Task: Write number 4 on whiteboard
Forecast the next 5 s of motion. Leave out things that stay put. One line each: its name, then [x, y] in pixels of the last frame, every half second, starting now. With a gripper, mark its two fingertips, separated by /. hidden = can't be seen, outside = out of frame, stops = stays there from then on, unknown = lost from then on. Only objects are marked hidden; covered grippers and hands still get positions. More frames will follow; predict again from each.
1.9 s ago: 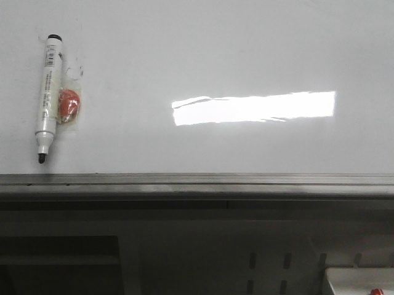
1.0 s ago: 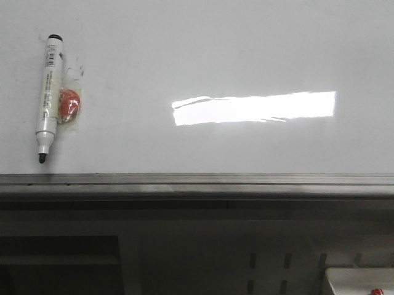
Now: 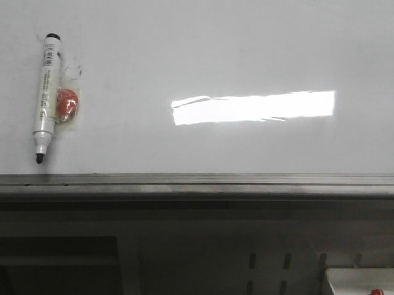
white marker with taped red magnet: [51, 98] [51, 98] [51, 98] [51, 98] [53, 97] [70, 86] [116, 57] [125, 58] [130, 66] [136, 70] [142, 71]
robot's left gripper: outside outside outside [24, 92]/[55, 93] [52, 104]/[82, 104] [72, 109]/[79, 110] [104, 82]/[108, 93] [116, 77]/[119, 90] [116, 80]/[119, 94] [30, 31]/[51, 52] outside
robot's right gripper: outside outside outside outside outside outside [359, 35]/[369, 38] [162, 10]/[209, 18] [161, 38]/[175, 38] outside outside

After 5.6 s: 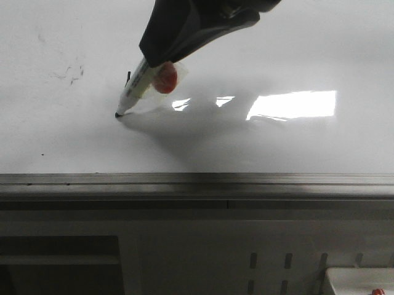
white marker with taped red magnet: [150, 71] [189, 57] [192, 19] [180, 62] [175, 114] [88, 50] [92, 57] [72, 77] [53, 96] [37, 112] [36, 114]
robot's left gripper: outside outside outside outside outside [68, 50]/[86, 81] [99, 73]/[104, 82] [73, 59]/[80, 61] [43, 114]/[51, 111] [49, 136]/[57, 133] [32, 120]/[66, 105]
robot's right gripper: [171, 48]/[180, 46] [239, 45]/[247, 44] outside [202, 29]/[211, 28] [191, 89]/[200, 86] [118, 17]/[131, 17] [119, 21]/[133, 21] outside outside outside outside

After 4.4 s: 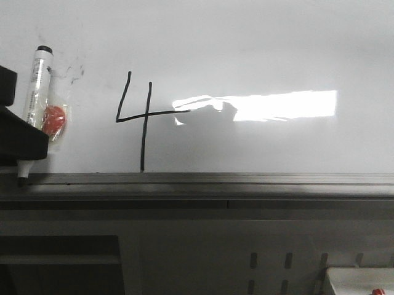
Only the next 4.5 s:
robot's left gripper: [49, 136]/[57, 133] [36, 133]/[69, 120] outside outside stops

